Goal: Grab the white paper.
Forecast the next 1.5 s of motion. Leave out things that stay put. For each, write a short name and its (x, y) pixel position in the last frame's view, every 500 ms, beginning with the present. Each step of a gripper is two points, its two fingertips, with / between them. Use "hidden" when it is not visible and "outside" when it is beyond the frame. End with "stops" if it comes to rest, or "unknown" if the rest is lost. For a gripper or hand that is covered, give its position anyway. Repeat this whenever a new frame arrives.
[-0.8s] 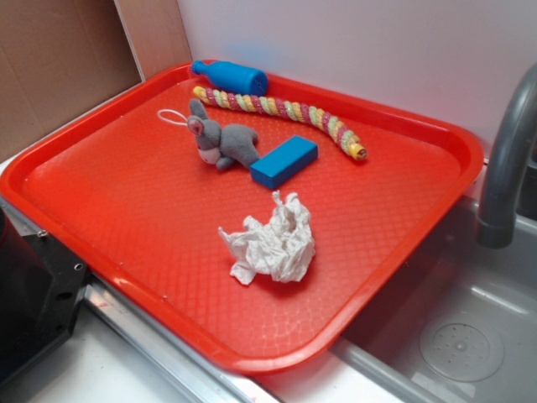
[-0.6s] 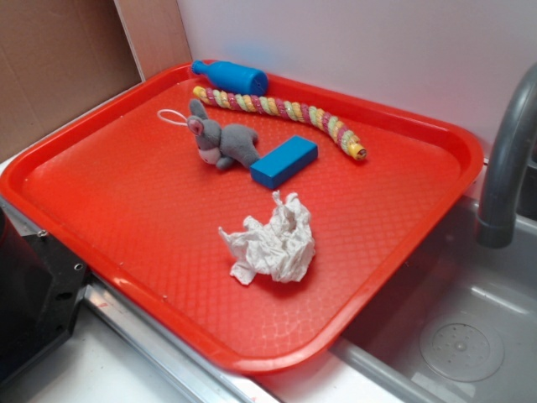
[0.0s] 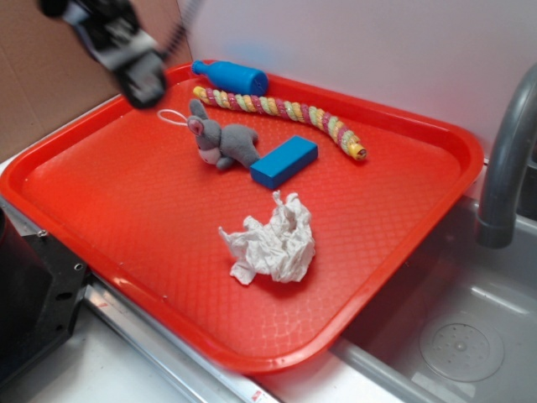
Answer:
robot's right gripper: (116, 59)/(144, 90) (264, 165)/(270, 218) (311, 195)/(312, 246) (294, 199)/(294, 229)

